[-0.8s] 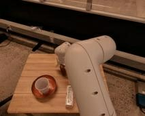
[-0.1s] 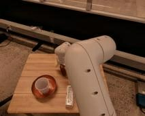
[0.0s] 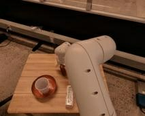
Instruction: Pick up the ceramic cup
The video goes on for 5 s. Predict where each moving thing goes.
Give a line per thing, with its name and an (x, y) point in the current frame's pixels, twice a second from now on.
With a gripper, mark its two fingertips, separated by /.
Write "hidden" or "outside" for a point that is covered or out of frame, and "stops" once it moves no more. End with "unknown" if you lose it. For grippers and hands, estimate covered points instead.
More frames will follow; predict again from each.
translucent white cup: (43, 86) (43, 86) (43, 86) (43, 86) (43, 86) (43, 86) (43, 86) (42, 86) (43, 86) (43, 86) (43, 79)
robot's right gripper: (56, 67)/(67, 65) (56, 67)/(67, 65) (56, 67)/(67, 65) (56, 67)/(67, 65) (50, 69)/(61, 64) (46, 70)/(57, 63) (45, 76)/(57, 68) (43, 86)/(54, 76) (45, 86)/(53, 79) (48, 80)/(49, 79) (47, 74)/(48, 73)

